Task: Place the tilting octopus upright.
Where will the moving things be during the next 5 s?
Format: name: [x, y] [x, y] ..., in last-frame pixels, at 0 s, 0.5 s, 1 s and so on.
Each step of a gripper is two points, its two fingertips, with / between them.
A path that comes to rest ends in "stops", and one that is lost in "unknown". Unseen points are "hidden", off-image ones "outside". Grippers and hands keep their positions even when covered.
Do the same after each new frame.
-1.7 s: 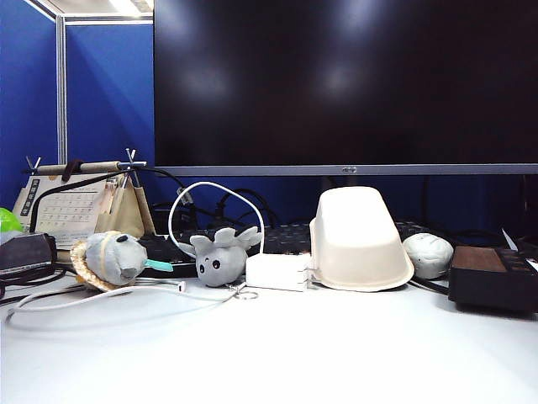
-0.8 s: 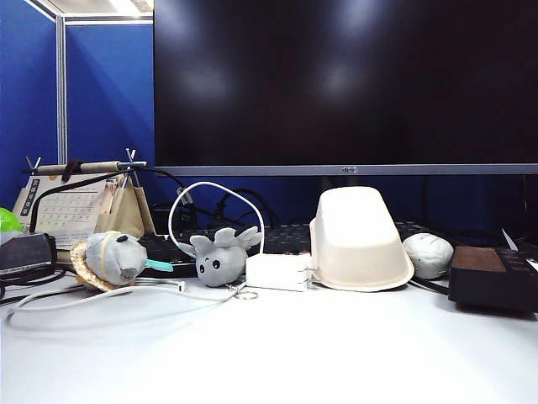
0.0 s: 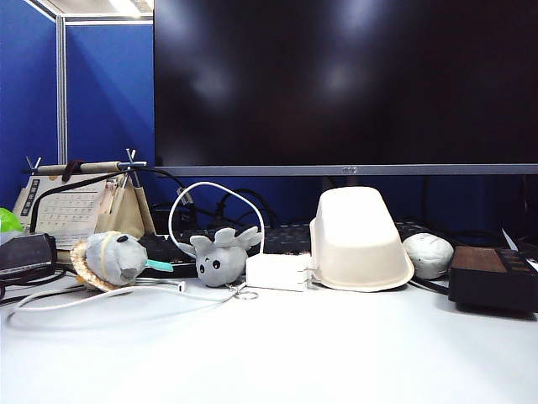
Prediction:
robot's left gripper: outside outside [80, 2]/[80, 2] [123, 91]/[123, 91] [154, 148]/[154, 148] [162, 136]/[170, 132] [166, 150]/[173, 146] [164, 164]/[172, 160] stops
robot's right gripper: outside outside [437, 22]/[439, 25] [353, 111]/[355, 114] [299, 153]/[301, 156] [273, 171]/[280, 182] [252, 169]/[271, 198] [242, 185]/[263, 219] [230, 192]/[251, 229] [237, 211]/[260, 248] [234, 200]/[257, 236]

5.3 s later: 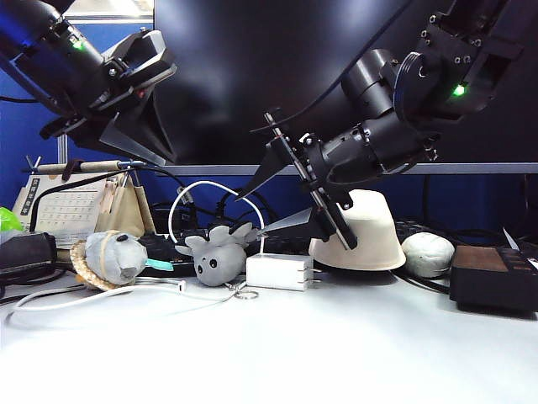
grey plush octopus: [218, 255] [218, 255] [209, 255] [207, 247] [207, 218] [229, 215] [250, 225] [302, 207] [370, 209] [398, 206] [392, 216]
robot's left gripper: [165, 162]/[174, 158] [165, 162]/[175, 158] [166, 162]/[175, 158] [166, 162]/[175, 158] [162, 148]/[171, 144] [140, 130]/[150, 125] [172, 108]/[179, 97] [164, 105]/[170, 91] [172, 84]/[177, 66] [172, 83]/[177, 65] [174, 66]/[177, 46]
robot's right gripper: [234, 200]/[256, 236] [229, 207]/[250, 242] [223, 227]/[233, 242] [225, 231]/[227, 234] [224, 188]/[225, 190] [245, 188]/[247, 190] [262, 191]/[265, 191] [316, 160]/[319, 160] [381, 174]/[383, 172] [406, 165]/[407, 163] [399, 175]/[400, 173]

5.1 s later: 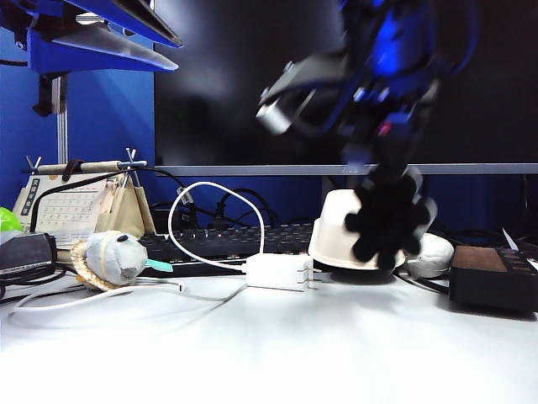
grey plush octopus: [391, 217] [388, 246] [385, 275] [391, 276] [353, 291] [339, 296] stops
robot's left gripper: [174, 66]/[178, 46] [170, 68]/[174, 48] [161, 74]/[165, 53] [160, 74]/[165, 53] [159, 75]/[164, 54] [157, 79]/[161, 59] [164, 60]/[169, 46] outside outside outside outside
robot's right gripper: [393, 183]/[394, 181] [377, 249]/[378, 247] [372, 277]/[379, 266] [352, 289]/[378, 259] [339, 298]/[367, 264] [357, 222]/[382, 190] [379, 79]/[408, 63] outside outside outside outside

